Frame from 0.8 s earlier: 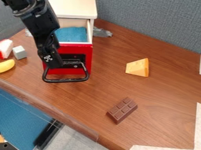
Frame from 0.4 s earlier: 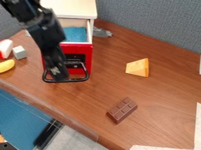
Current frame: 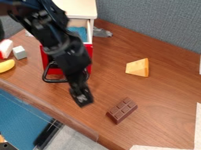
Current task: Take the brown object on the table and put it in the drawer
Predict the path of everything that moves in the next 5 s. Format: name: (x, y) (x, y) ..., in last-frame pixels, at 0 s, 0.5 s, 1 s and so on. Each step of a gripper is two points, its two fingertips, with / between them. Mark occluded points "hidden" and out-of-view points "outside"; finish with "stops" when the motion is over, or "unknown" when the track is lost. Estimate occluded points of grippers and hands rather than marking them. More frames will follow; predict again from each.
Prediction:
brown chocolate bar: (122, 110) (122, 110) (122, 110) (122, 110) (123, 111) (125, 112) (127, 112) (123, 115) (115, 88) (95, 48) (80, 33)
black robot gripper: (85, 105)/(80, 98) (105, 124)/(99, 113) (118, 125)/(104, 108) (127, 121)/(110, 102) (132, 119)/(116, 102) (136, 118)/(122, 103) (139, 117)/(128, 105) (137, 119)/(126, 107) (129, 89)/(117, 78) (109, 47)/(95, 39) (92, 32)/(79, 25)

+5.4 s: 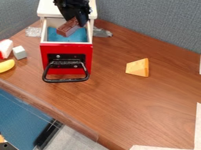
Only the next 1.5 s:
brown chocolate bar: (70, 26) (70, 31) (70, 36) (69, 41)
black robot gripper: (82, 26)/(69, 19) (82, 28)/(67, 21) (81, 29)/(65, 22) (81, 31)/(63, 23)

